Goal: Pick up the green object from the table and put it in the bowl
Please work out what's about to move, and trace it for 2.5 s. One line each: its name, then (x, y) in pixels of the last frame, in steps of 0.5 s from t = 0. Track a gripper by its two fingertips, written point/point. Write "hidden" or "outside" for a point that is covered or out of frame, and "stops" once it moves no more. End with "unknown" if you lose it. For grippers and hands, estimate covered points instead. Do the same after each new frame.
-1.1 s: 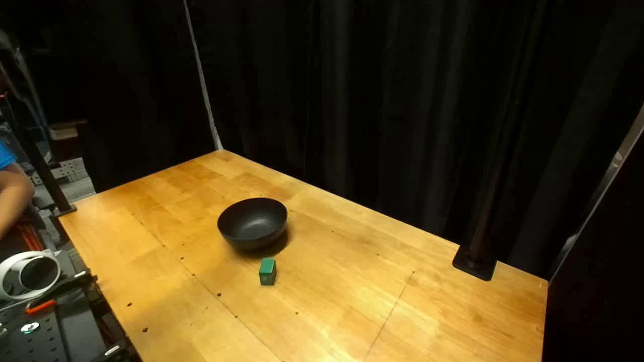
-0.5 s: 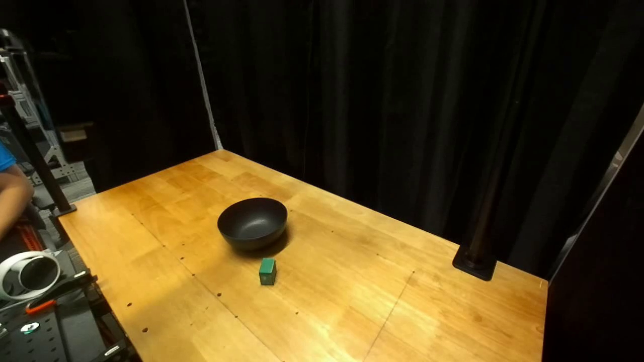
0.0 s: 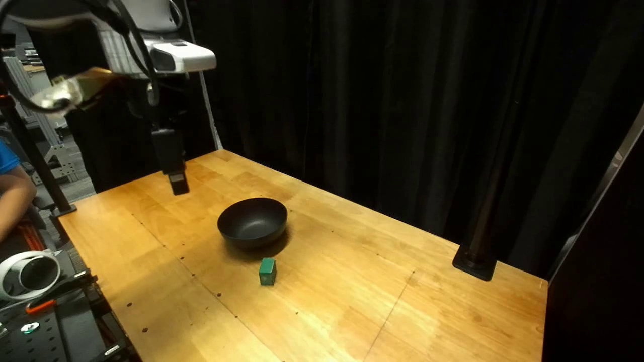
green block: (268, 271) (268, 271) (268, 271) (268, 271) (267, 268) (259, 241)
gripper: (184, 193)/(182, 172) (225, 241)/(232, 216) (257, 271)/(264, 242) (265, 282)/(273, 251) (263, 296)/(270, 272) (262, 279)/(267, 263)

